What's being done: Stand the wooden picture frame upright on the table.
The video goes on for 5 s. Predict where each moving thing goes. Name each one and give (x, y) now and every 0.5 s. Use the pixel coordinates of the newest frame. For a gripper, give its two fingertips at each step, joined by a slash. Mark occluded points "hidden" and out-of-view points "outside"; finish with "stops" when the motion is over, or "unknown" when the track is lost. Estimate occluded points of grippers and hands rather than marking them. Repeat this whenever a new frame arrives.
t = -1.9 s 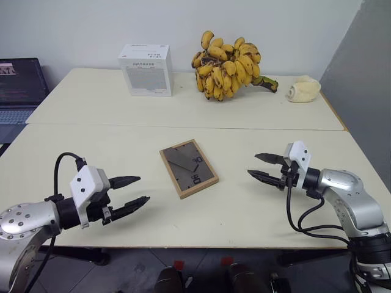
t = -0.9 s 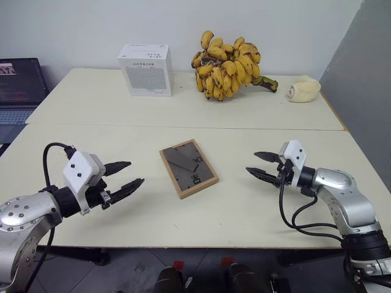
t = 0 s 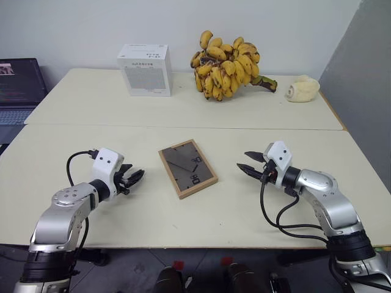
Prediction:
wooden picture frame: (189, 168) (189, 168) (198, 165) (201, 163) (198, 164) (196, 164) (200, 164) (194, 165) (191, 164) (192, 160) (192, 145)
left gripper: (133, 165)/(144, 171) (137, 168)/(138, 170) (169, 162)/(170, 163) (178, 163)/(179, 165) (175, 168)/(176, 168) (172, 173)/(175, 172) (182, 173)/(187, 170) (185, 171)/(192, 167) (187, 176)/(191, 173) (185, 176)/(188, 175) (185, 167)/(187, 165)
right gripper: (244, 153)/(236, 164) (235, 167)/(234, 168) (227, 168)/(226, 169) (228, 167)/(226, 168) (235, 166)/(234, 167) (238, 165)/(237, 166) (228, 161)/(227, 162) (214, 159)/(213, 160) (212, 158)/(211, 159) (215, 156)/(214, 157) (235, 154)/(233, 155)

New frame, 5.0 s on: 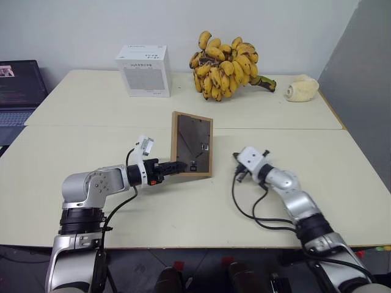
wooden picture frame: (192, 145) (200, 134) (208, 124) (209, 114) (210, 110) (210, 109) (205, 123) (200, 138) (195, 153) (198, 151) (201, 149)
left gripper: (185, 167)/(187, 165) (190, 160)/(194, 158) (196, 153)/(200, 151) (198, 142)/(202, 140) (198, 139)/(202, 137) (198, 137)/(202, 136) (192, 150)/(196, 148) (187, 163)/(191, 161) (181, 176)/(185, 174) (183, 174)/(187, 172) (185, 172)/(189, 170)
right gripper: (235, 154)/(233, 155) (225, 127)/(217, 134) (215, 100)/(200, 113) (210, 92)/(197, 106) (214, 93)/(201, 107) (232, 98)/(212, 117) (229, 108)/(214, 127) (226, 119)/(217, 137) (225, 128)/(219, 145) (221, 129)/(217, 143) (217, 131)/(216, 141)

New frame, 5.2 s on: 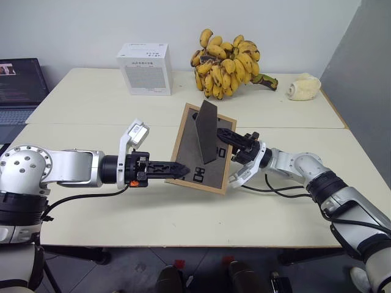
wooden picture frame: (202, 148) (202, 148) (200, 139) (191, 125) (195, 148) (192, 163) (193, 170) (192, 170) stops
left gripper: (186, 172)/(190, 170) (172, 168)/(178, 170) (138, 163)/(148, 172) (116, 179)/(129, 187) (119, 183)/(132, 193) (130, 174)/(143, 186) (153, 165)/(165, 178) (153, 159)/(165, 171) (153, 153)/(165, 164) (154, 153)/(165, 165) (148, 159)/(159, 171)
right gripper: (216, 131)/(215, 140) (215, 131)/(215, 138) (211, 132)/(210, 138) (193, 145)/(188, 149) (195, 166)/(192, 169) (197, 178)/(194, 185) (221, 179)/(218, 195) (224, 172)/(220, 188) (227, 165)/(222, 181) (233, 181)/(231, 198) (226, 188)/(225, 204)

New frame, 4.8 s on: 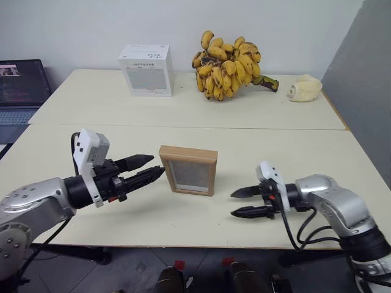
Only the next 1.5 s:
wooden picture frame: (189, 170) (189, 170) (187, 170) (189, 158)
left gripper: (154, 157)/(165, 169) (138, 162)/(150, 175) (136, 162)/(147, 175) (136, 160)/(147, 172)
right gripper: (230, 195)/(230, 213) (219, 178)/(217, 191) (219, 192)/(218, 199) (207, 169)/(205, 175)

